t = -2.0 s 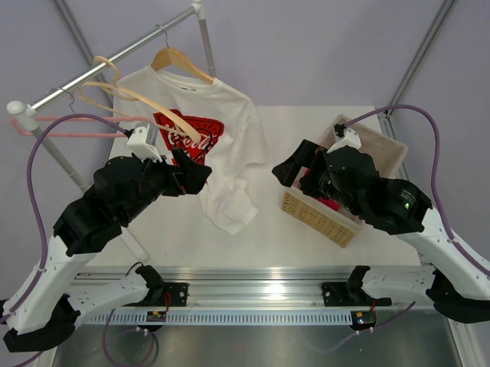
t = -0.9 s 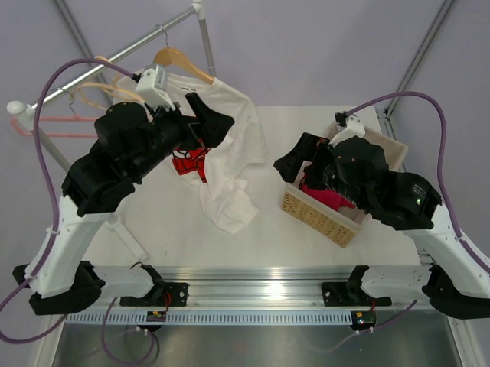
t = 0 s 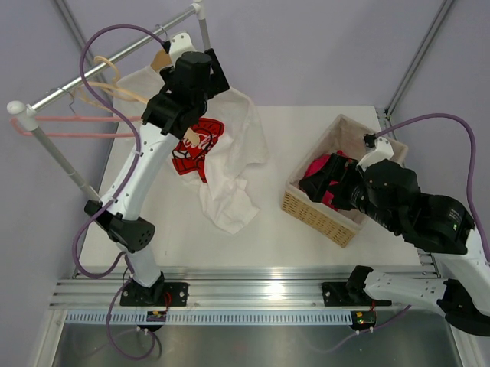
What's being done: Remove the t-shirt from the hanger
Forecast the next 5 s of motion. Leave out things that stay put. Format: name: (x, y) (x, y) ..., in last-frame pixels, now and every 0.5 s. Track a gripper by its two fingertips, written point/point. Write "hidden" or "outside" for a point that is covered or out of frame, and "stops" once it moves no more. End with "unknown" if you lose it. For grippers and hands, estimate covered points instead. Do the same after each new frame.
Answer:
white printed t-shirt: (204, 141) (204, 141) (204, 141) (204, 141) (204, 141) (204, 141) (204, 140) (200, 137) (187, 130) (199, 132) (198, 132)
wooden hanger: (173, 75) (173, 75) (173, 75) (173, 75) (173, 75) (173, 75) (174, 73) (175, 70) (182, 65) (185, 67) (181, 70)
robot's left gripper: (189, 88)/(217, 77) (185, 83)/(212, 71) (185, 80)/(212, 69) (178, 77)/(204, 66) (175, 82)/(200, 72) (177, 79)/(204, 69) (188, 74)/(212, 65) (191, 73)/(201, 68) (193, 73)/(199, 71) (184, 63)/(188, 62) (185, 67)/(189, 66)
robot's right gripper: (302, 181)/(328, 186) (314, 183)/(341, 188) (319, 185)/(347, 189) (333, 190)/(361, 194) (334, 190)/(364, 193) (338, 190)/(368, 193) (341, 188)/(370, 191) stops

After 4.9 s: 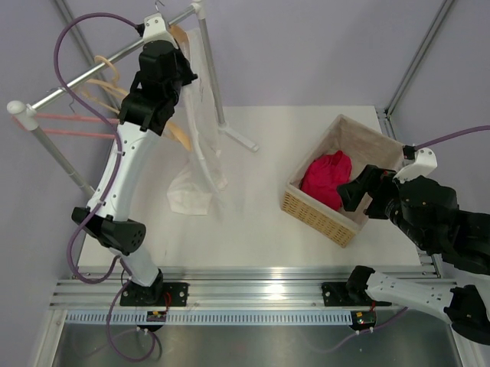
white printed t-shirt: (198, 132) (198, 133) (196, 144) (188, 164) (202, 182) (211, 200) (210, 208) (212, 211) (214, 211) (224, 206) (257, 191)
wooden hanger: (181, 67) (180, 77) (175, 87) (163, 104) (197, 124) (221, 145) (225, 155) (230, 161) (234, 163) (256, 159) (315, 149)
robot's left gripper: (184, 63)/(187, 62) (181, 71)/(184, 70) (182, 86)/(185, 85) (163, 102)/(167, 102) (204, 121)/(207, 121) (219, 148)/(221, 148) (221, 157)/(222, 157) (224, 165)/(226, 165) (230, 169)/(231, 169) (227, 161)/(238, 163) (224, 133)/(232, 138)
robot's right gripper: (338, 186)/(368, 189) (333, 182)/(362, 185) (326, 174)/(356, 173) (291, 154)/(322, 149) (269, 137)/(300, 120) (242, 138)/(267, 109) (235, 152)/(254, 119) (235, 148)/(254, 116) (229, 150)/(240, 127) (246, 141)/(256, 126) (315, 127)/(333, 116)

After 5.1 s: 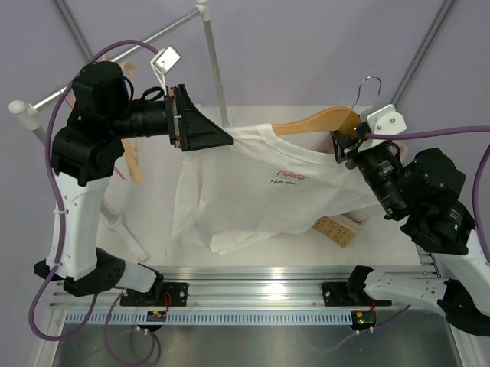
white printed t-shirt: (268, 187) (264, 179) (262, 172) (257, 157) (254, 155) (253, 153) (254, 152) (256, 149) (261, 146) (265, 141) (274, 138)
wooden hanger: (333, 145) (336, 138) (336, 125) (349, 110) (351, 109) (352, 106) (355, 103) (356, 98) (357, 88) (363, 80) (373, 79)
robot's left gripper: (225, 133)/(232, 138) (219, 135)/(221, 139) (215, 130)/(216, 130) (183, 119)/(183, 119) (174, 118)/(174, 118) (170, 117)/(170, 117) (167, 118)/(167, 118) (166, 117)/(166, 117) (169, 118)/(169, 118) (171, 117)/(171, 117) (176, 122)/(176, 122)
robot's right gripper: (329, 123)/(348, 113) (335, 113)/(355, 105) (340, 98)/(361, 93) (361, 88)/(383, 88) (363, 89)/(384, 90) (365, 88)/(386, 89) (373, 84)/(396, 86) (373, 80)/(396, 81) (374, 69)/(397, 71) (382, 63)/(406, 65) (385, 58)/(410, 61)

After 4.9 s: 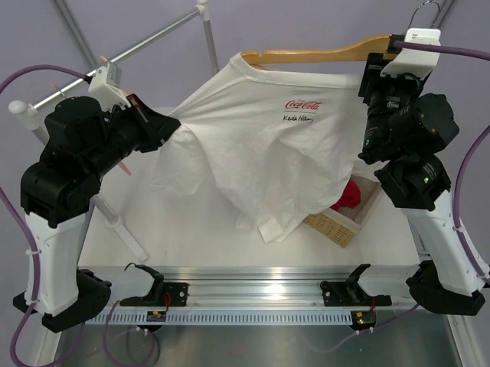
white printed t-shirt: (269, 140) (287, 141) (285, 179) (280, 196) (276, 184) (272, 172) (267, 174) (267, 175) (255, 193) (248, 198) (253, 206)
wooden hanger: (365, 78) (392, 86) (364, 107) (343, 118) (336, 111) (332, 96) (334, 55) (350, 42) (356, 17) (365, 50) (365, 82)
robot's left gripper: (175, 122)/(176, 122) (147, 137)/(168, 145) (194, 107)/(207, 125) (214, 111)/(218, 134) (217, 111)/(224, 129) (211, 96)/(211, 96) (197, 103)/(198, 103) (206, 102)/(206, 102) (212, 106)/(212, 106) (208, 115)/(208, 115) (226, 97)/(240, 94)
robot's right gripper: (386, 58)/(411, 61) (414, 65)/(439, 67) (366, 97)/(387, 93) (342, 99)/(362, 95) (336, 94)/(355, 91) (339, 85)/(358, 84) (353, 73)/(370, 77) (358, 61)/(376, 64) (368, 17)/(385, 22) (371, 57)/(388, 61) (401, 89)/(418, 92)

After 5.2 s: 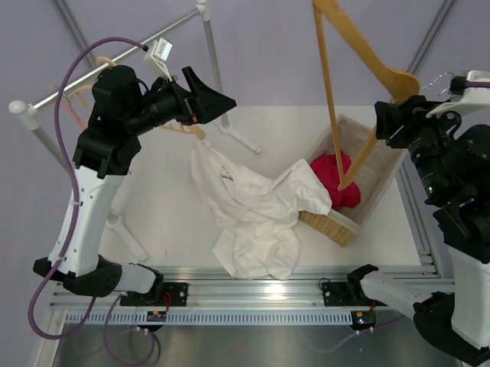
wooden hanger: (364, 93) (311, 149) (301, 166) (295, 169) (295, 167) (295, 166) (291, 164) (284, 164) (277, 158) (271, 140) (239, 115)
robot's left gripper: (216, 103)/(235, 102) (200, 95)/(218, 105) (220, 85)/(239, 97) (258, 129)/(268, 130) (266, 151)/(267, 151) (261, 157)/(262, 156) (265, 155)/(265, 155) (258, 155)/(258, 155) (249, 147)/(249, 147) (241, 135)/(241, 135) (216, 119)/(218, 119)
robot's right gripper: (378, 102)/(396, 103) (328, 147)/(342, 143) (320, 165)/(333, 160) (310, 161)/(322, 155) (312, 158)/(324, 151) (306, 160)/(317, 154) (295, 159)/(302, 155) (289, 168)/(293, 161) (294, 170)/(297, 162) (322, 125)/(344, 117) (347, 111)/(374, 110)

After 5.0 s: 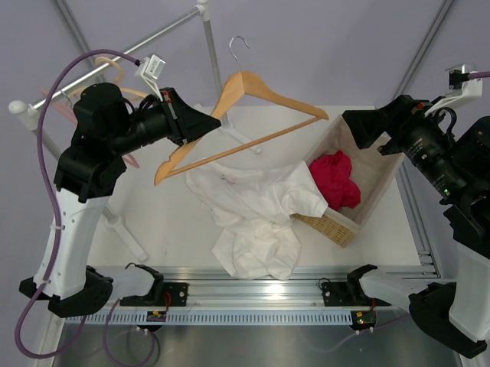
white printed t-shirt: (256, 213) (256, 213) (256, 213) (256, 213) (256, 213) (256, 213) (256, 213) (256, 213) (256, 213) (253, 214) (236, 215)
wooden hanger: (240, 115) (216, 115) (192, 100) (193, 100) (182, 91) (180, 88) (185, 83) (172, 82) (182, 74) (176, 77) (176, 78)
robot's left gripper: (219, 121)/(221, 122) (210, 118)/(212, 118) (187, 100)/(189, 99) (186, 95)/(188, 94) (175, 89)/(180, 87) (177, 93)/(208, 82) (155, 91)/(184, 89) (92, 124)/(108, 133) (58, 138)/(68, 147) (31, 146)/(39, 155) (21, 143)/(34, 152)
robot's right gripper: (346, 111)/(373, 111) (350, 108)/(380, 108) (354, 109)/(386, 109) (366, 112)/(400, 113) (373, 120)/(407, 123) (343, 136)/(374, 137) (283, 164)/(310, 158) (243, 195)/(264, 181) (234, 207)/(254, 195) (229, 197)/(229, 197) (205, 185)/(205, 185)

